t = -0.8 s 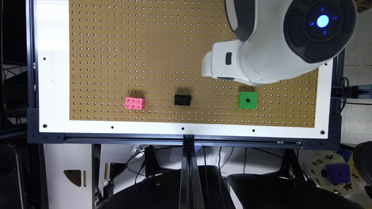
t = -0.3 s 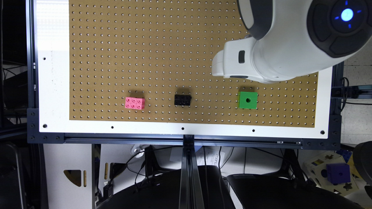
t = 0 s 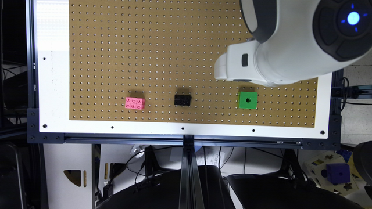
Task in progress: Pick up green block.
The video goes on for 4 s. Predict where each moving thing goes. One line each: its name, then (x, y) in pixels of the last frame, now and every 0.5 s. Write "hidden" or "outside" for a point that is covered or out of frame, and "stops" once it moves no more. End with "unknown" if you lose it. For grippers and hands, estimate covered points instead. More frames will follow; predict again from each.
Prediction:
gripper: (246, 78) (247, 89) (249, 95) (252, 101) (249, 100) (247, 100) (247, 101) (252, 101) (257, 101)

